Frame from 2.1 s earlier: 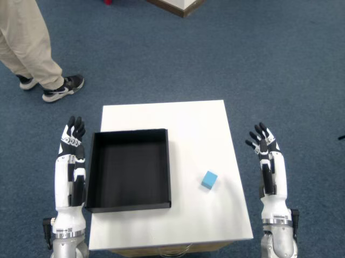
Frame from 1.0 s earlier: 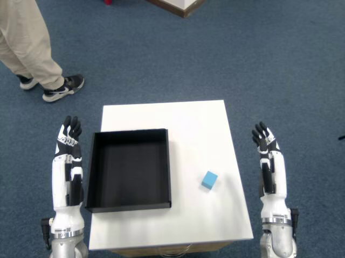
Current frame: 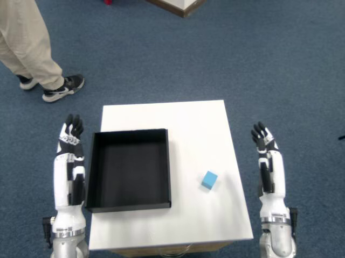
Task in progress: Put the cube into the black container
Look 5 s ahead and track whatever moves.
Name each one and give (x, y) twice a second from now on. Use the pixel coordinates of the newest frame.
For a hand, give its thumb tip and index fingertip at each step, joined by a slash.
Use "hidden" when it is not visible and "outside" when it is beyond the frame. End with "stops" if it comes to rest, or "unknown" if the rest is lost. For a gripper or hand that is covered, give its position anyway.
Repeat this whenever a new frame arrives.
left robot hand: (79, 145)/(70, 116) (81, 144)/(72, 116) (82, 144)/(73, 115) (81, 143)/(72, 113) (82, 143)/(73, 113) (81, 142)/(72, 112) (78, 141)/(69, 111) (82, 141)/(72, 109) (82, 139)/(74, 106) (82, 136)/(74, 102) (84, 135)/(76, 100)
right robot hand: (261, 139)/(260, 123) (246, 143)/(246, 129) (222, 155)/(228, 136) (203, 173)/(216, 147) (198, 188)/(212, 156) (204, 191)/(219, 161) (208, 188)/(222, 161) (207, 187)/(221, 162) (205, 186)/(218, 165) (206, 187)/(216, 170) (207, 187)/(215, 171)

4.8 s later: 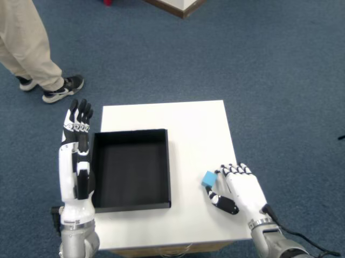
left robot hand: (84, 135)/(75, 101) (86, 137)/(78, 99) (89, 137)/(82, 97) (91, 136)/(84, 95) (91, 137)/(84, 96) (91, 137)/(84, 96) (92, 136)/(85, 96) (91, 138)/(84, 97) stops
right robot hand: (208, 187)/(216, 171) (204, 186)/(213, 170) (200, 187)/(209, 170) (199, 187)/(208, 170) (200, 187)/(208, 170) (202, 187)/(208, 170) (205, 187)/(210, 170) (205, 188)/(211, 170) (205, 190)/(212, 171) stops

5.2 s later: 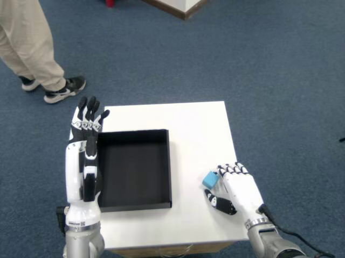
blue cube: (210, 180) (210, 182) (210, 183) (210, 183) (208, 182) (206, 182) (203, 180) (196, 168) (181, 155) (162, 145) (151, 147)
left robot hand: (92, 138)/(84, 98) (92, 136)/(85, 96) (93, 136)/(86, 96) (89, 134)/(81, 95) (89, 134)/(82, 95) (89, 133)/(82, 95) (88, 131)/(80, 94) (86, 130)/(77, 95) (83, 129)/(74, 95) (86, 127)/(76, 94) (88, 127)/(78, 93)
right robot hand: (206, 190)/(215, 173) (207, 190)/(215, 174) (208, 191)/(215, 175) (208, 191)/(215, 175) (206, 190)/(213, 175) (204, 190)/(211, 174) (201, 189)/(207, 172) (193, 177)/(199, 160) (179, 165)/(184, 146) (163, 156)/(165, 134) (151, 158)/(151, 135)

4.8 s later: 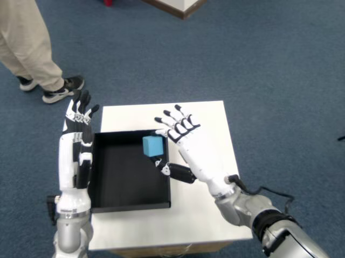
blue cube: (153, 146) (148, 148) (143, 148) (138, 149) (136, 153) (137, 157) (144, 158) (149, 160) (148, 168) (154, 169) (157, 168)
left robot hand: (87, 126)/(78, 92) (89, 129)/(79, 94) (90, 131)/(82, 95) (92, 132)/(84, 95) (96, 132)/(88, 94) (98, 132)/(90, 94) (103, 133)/(95, 94) (109, 137)/(102, 96) (109, 138)/(101, 97) (111, 139)/(103, 97) (112, 140)/(106, 97)
right robot hand: (153, 157)/(153, 134) (149, 158)/(148, 136) (143, 158)/(142, 137) (139, 159)/(138, 138) (137, 162)/(137, 141) (138, 166)/(137, 146) (146, 167)/(145, 148) (151, 169)/(150, 149) (148, 173)/(149, 155) (147, 176)/(151, 158) (148, 176)/(152, 158)

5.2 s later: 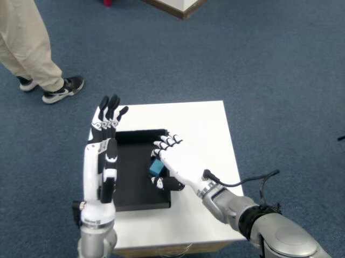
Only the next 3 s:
left robot hand: (112, 140)/(106, 97) (95, 138)/(88, 95) (87, 135)/(78, 94) (86, 137)/(76, 98) (87, 139)/(77, 104) (90, 141)/(79, 110) (92, 142)/(82, 112)
right robot hand: (149, 176)/(153, 158) (134, 164)/(140, 141) (150, 156)/(156, 127) (180, 153)/(193, 122) (213, 146)/(226, 119) (240, 139)/(245, 119) (250, 139)/(254, 122)

